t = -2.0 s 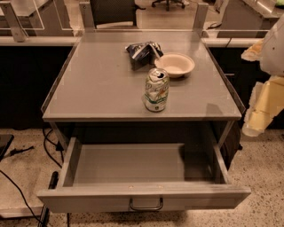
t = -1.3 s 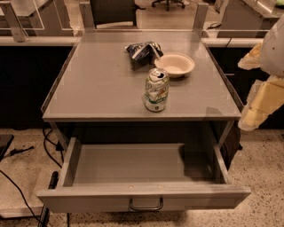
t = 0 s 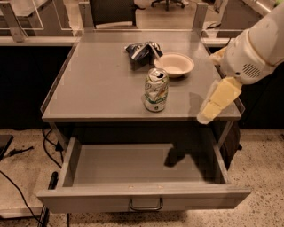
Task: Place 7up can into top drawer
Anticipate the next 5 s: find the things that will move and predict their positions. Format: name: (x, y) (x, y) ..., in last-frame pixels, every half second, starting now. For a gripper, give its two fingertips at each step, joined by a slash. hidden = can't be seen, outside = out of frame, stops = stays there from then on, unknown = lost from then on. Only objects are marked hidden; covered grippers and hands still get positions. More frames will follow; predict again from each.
robot gripper: (202, 120)/(209, 58) (194, 118)/(204, 59) (189, 120)/(201, 61) (181, 117)/(197, 61) (174, 112)/(189, 59) (165, 108)/(180, 58) (156, 106)/(170, 60) (153, 107)/(166, 61) (152, 109)/(163, 62) (148, 108)/(161, 63) (145, 107)/(158, 65)

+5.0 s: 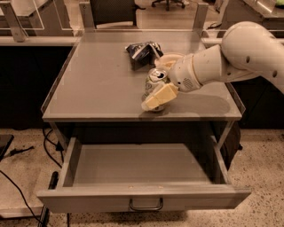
7up can: (157, 90) (156, 89) (154, 89) (153, 90) (156, 91) (159, 98) (161, 100) (165, 118) (166, 131) (165, 134) (165, 146)
robot gripper: (145, 107)/(158, 65) (143, 100)/(155, 72) (143, 97)/(152, 76) (143, 98)/(152, 77) (146, 99)/(155, 78) (148, 107)/(158, 83) (150, 109)/(159, 84) (152, 129)/(161, 100) (153, 143)/(162, 112) (153, 146)/(161, 115) (154, 159)/(160, 130)

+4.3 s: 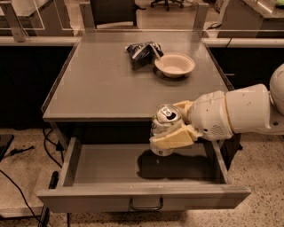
7up can: (165, 130) (165, 142) (165, 155) (166, 163) (164, 163) (161, 161) (160, 161) (157, 160) (155, 160) (154, 160) (153, 160)
robot gripper: (152, 142)/(161, 110) (153, 155)/(161, 125) (154, 168)/(160, 140) (155, 177)/(160, 150) (154, 176)/(158, 150) (152, 174)/(156, 148) (151, 173)/(156, 148) (148, 172)/(153, 147) (146, 172)/(151, 148) (145, 171)/(150, 148) (144, 170)/(149, 149)

